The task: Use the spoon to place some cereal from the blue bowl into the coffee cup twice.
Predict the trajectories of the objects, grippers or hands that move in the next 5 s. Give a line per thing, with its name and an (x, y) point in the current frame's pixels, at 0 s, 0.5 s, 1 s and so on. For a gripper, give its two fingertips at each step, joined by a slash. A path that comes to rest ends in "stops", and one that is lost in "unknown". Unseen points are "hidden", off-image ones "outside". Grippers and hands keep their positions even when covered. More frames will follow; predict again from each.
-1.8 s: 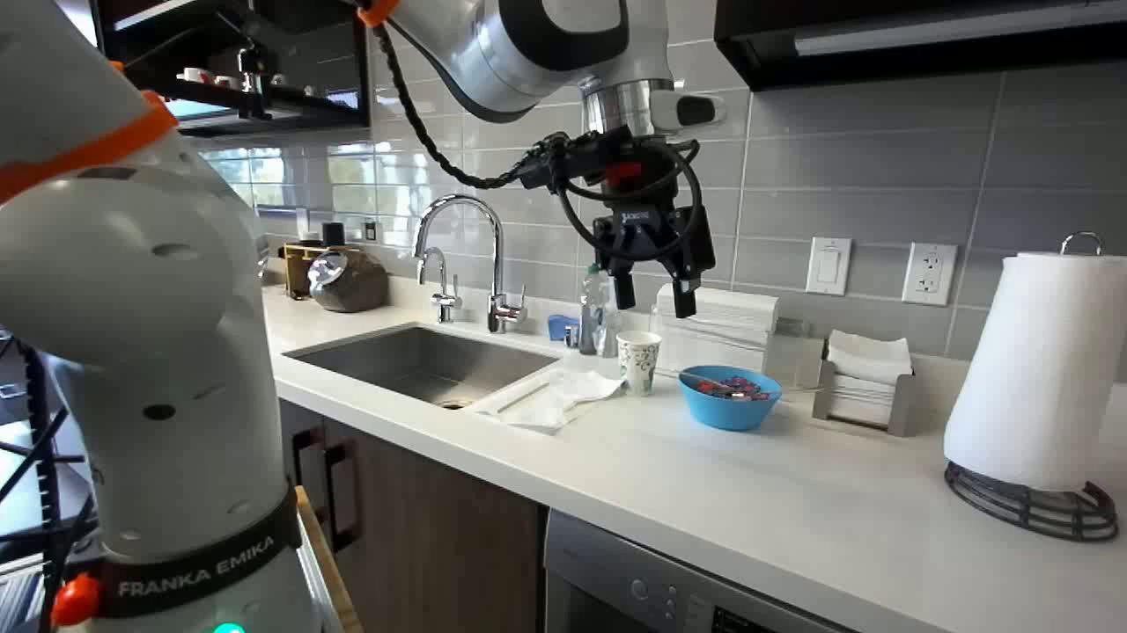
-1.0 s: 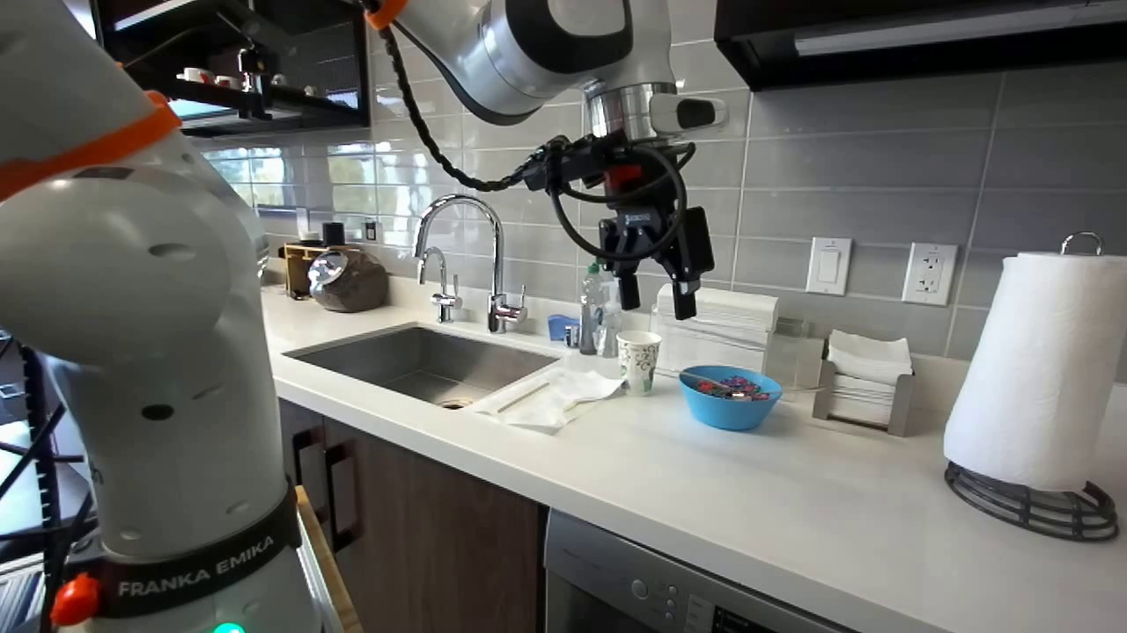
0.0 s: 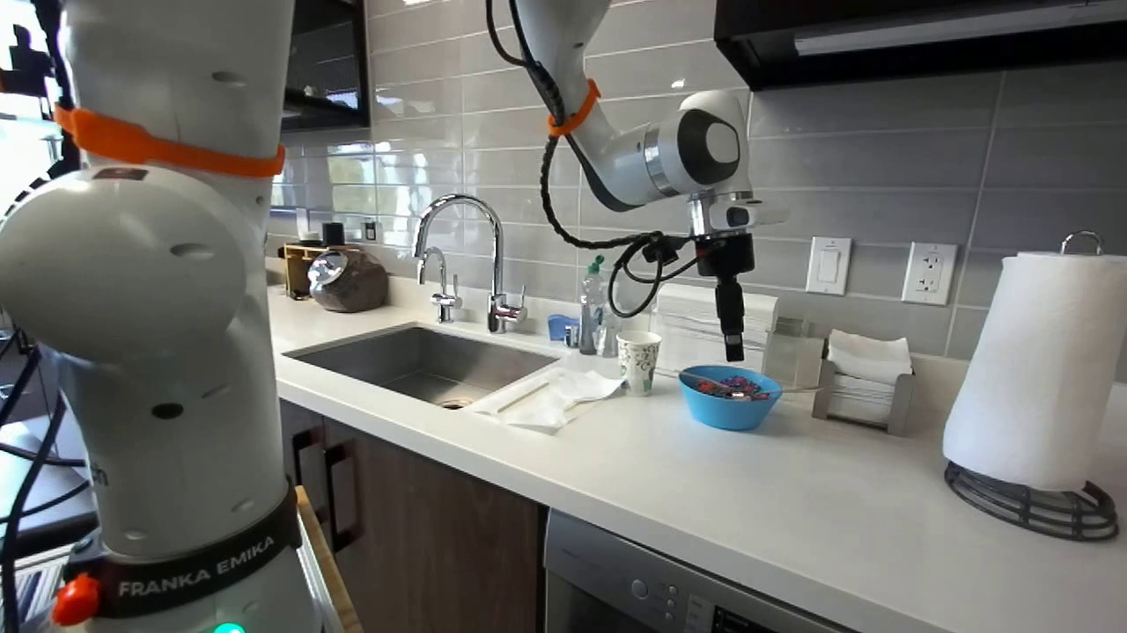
gripper: (737, 360)/(733, 347) (734, 372)/(742, 359) (731, 371)/(741, 357) (745, 378)/(760, 358) (746, 395)/(761, 374) (743, 398)/(753, 383) (743, 396)/(750, 383) (753, 401)/(758, 390) (748, 401)/(751, 392) (752, 401)/(753, 392) (759, 399)/(759, 388)

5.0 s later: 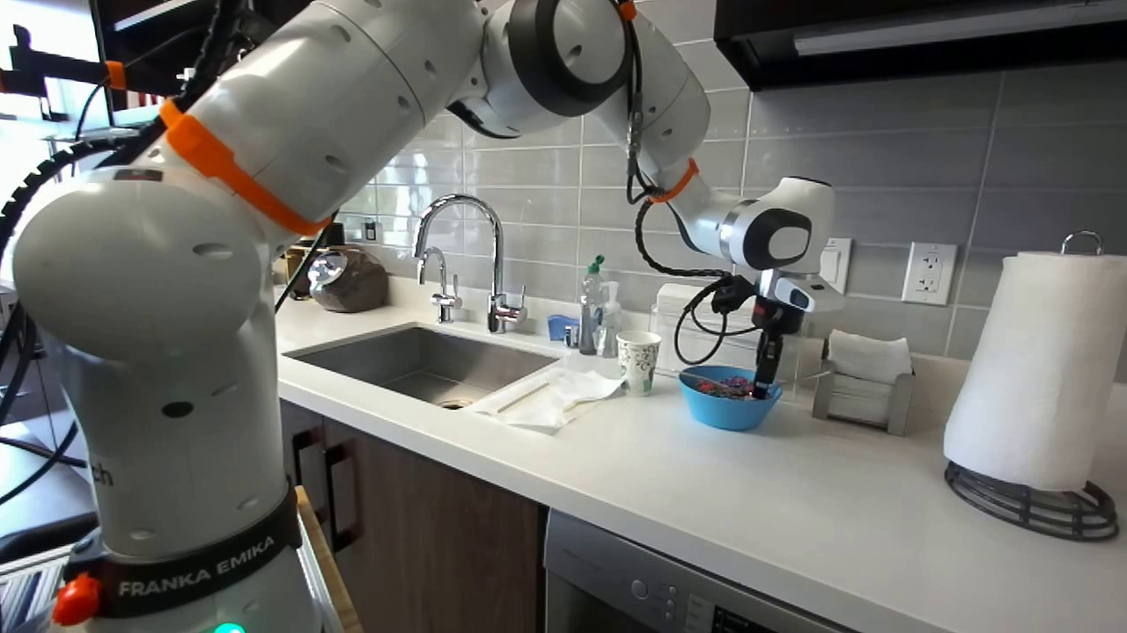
gripper: (759, 399)/(759, 388) (760, 397)/(758, 387) (764, 393)/(759, 383) (761, 399)/(759, 393) (761, 398)/(759, 395) (767, 387)/(766, 385) (775, 373)/(774, 372) (784, 382)/(783, 381) (776, 383)/(775, 383) (765, 389)/(765, 388) (762, 400)/(763, 398)

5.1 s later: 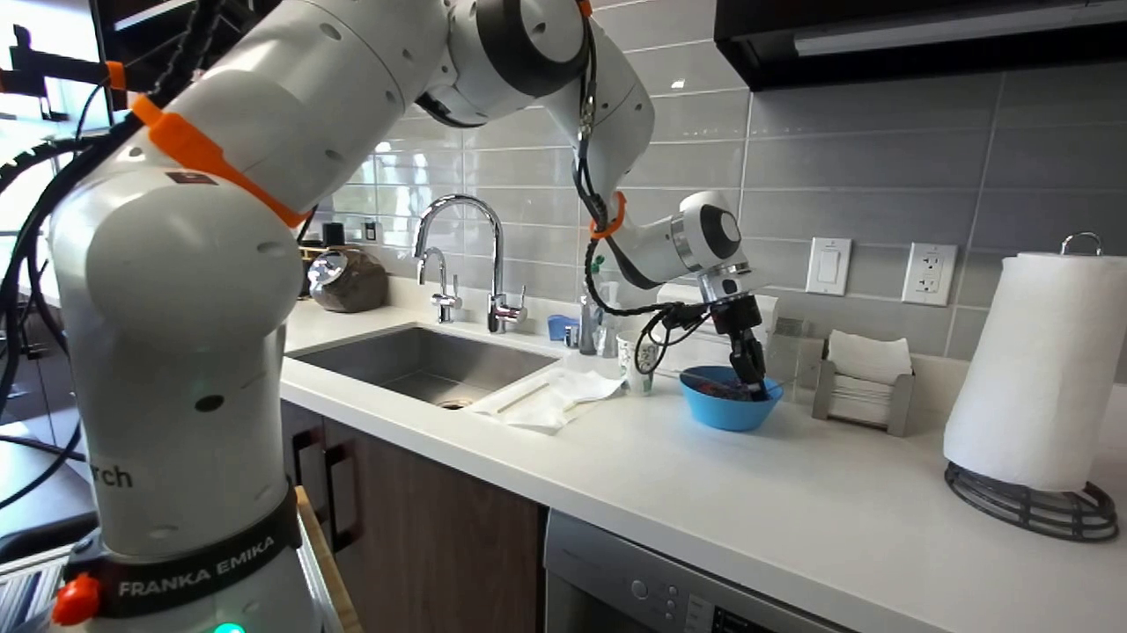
metal spoon: (761, 383) (761, 388) (761, 392) (766, 388) (765, 376) (754, 357) (729, 331) (700, 321) (674, 318) stops
gripper: (762, 402)/(763, 401) (759, 408)/(760, 407) (760, 408)/(762, 406) (766, 402)/(767, 400) (762, 385)/(764, 383) (752, 365)/(754, 363) (727, 338)/(729, 337) (696, 327)/(697, 326) (666, 327)/(668, 326) stops

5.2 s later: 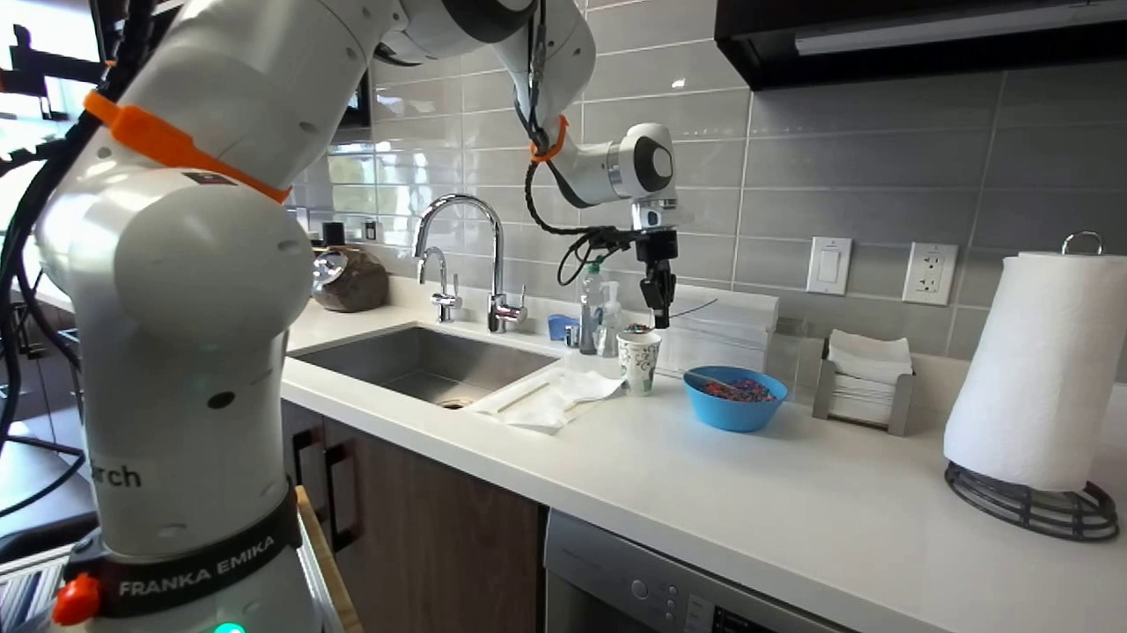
metal spoon: (666, 318) (664, 316) (660, 313) (660, 312) (666, 309) (671, 305) (683, 298) (734, 298) (768, 321) (763, 353) (766, 359)
gripper: (663, 328)/(665, 327) (663, 326)/(664, 325) (661, 321)/(662, 321) (662, 319)/(663, 318) (668, 321)/(669, 320) (674, 312)/(675, 311) (678, 309)/(679, 308) (739, 304)/(741, 303) (769, 334)/(772, 332) (760, 369)/(763, 368) (771, 368)/(774, 366)

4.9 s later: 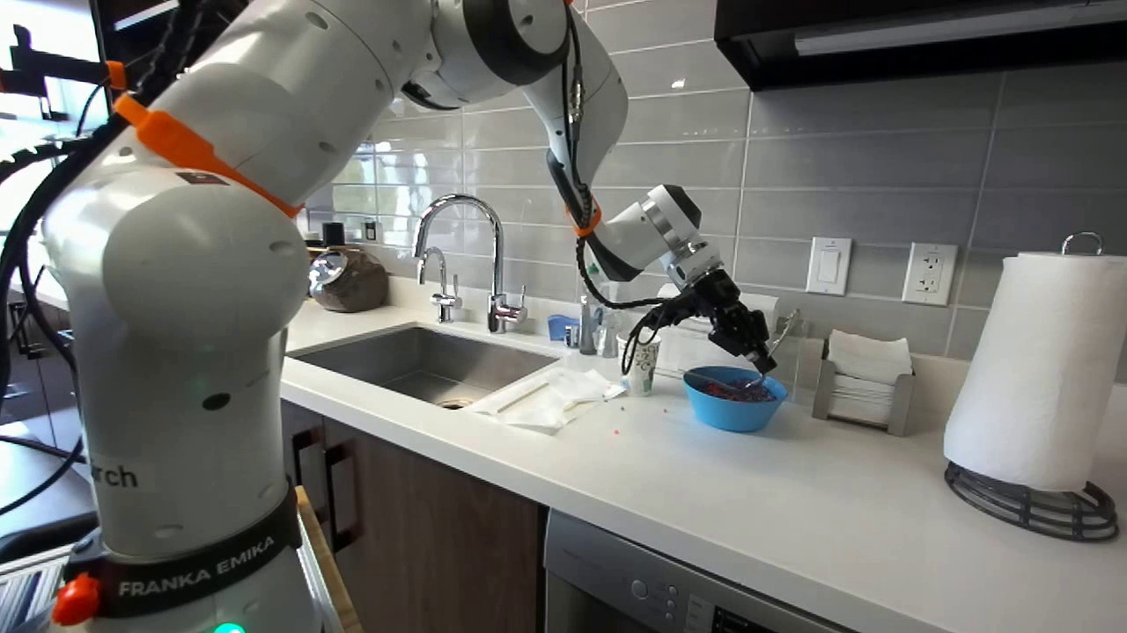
metal spoon: (764, 359) (774, 360) (770, 366) (765, 372) (760, 378) (759, 384) stops
gripper: (769, 369)/(772, 367) (780, 369)/(782, 368) (776, 380)/(778, 378) (761, 389)/(763, 387) (762, 394)/(764, 393) stops

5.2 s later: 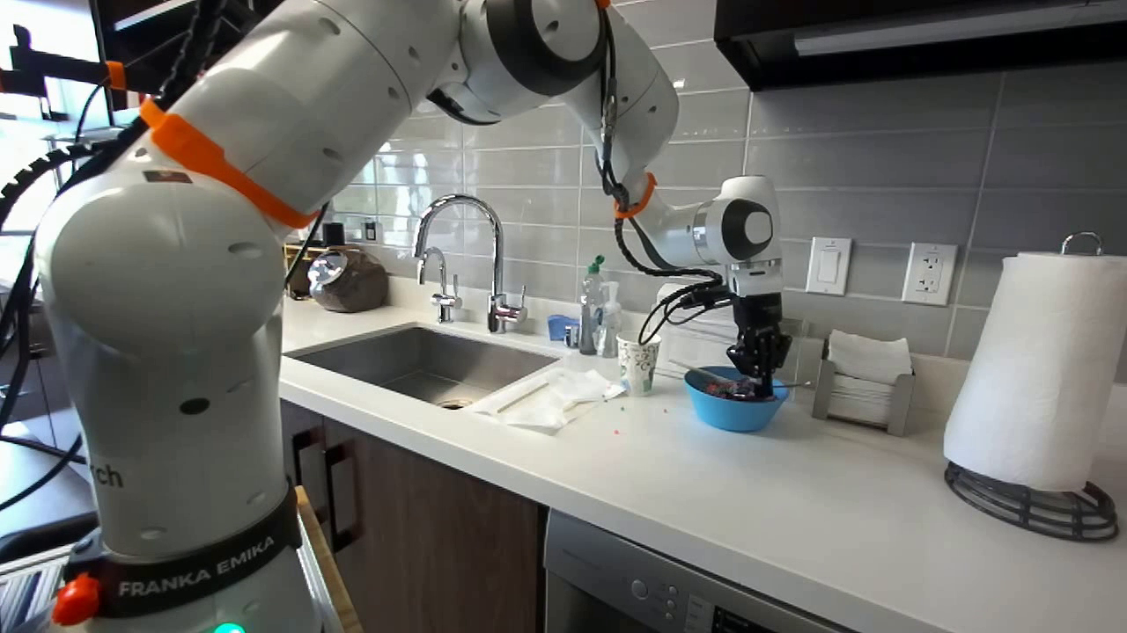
metal spoon: (764, 387) (766, 383) (759, 367) (738, 340) (705, 324) (679, 319) (668, 318) stops
gripper: (763, 396)/(766, 395) (767, 396)/(770, 394) (762, 376)/(766, 375) (735, 348)/(738, 347) (701, 330)/(704, 329) (674, 327)/(676, 326) (663, 327)/(666, 327) (668, 329)/(670, 328) (668, 326)/(670, 325) (669, 320)/(671, 319) (669, 316)/(671, 315)

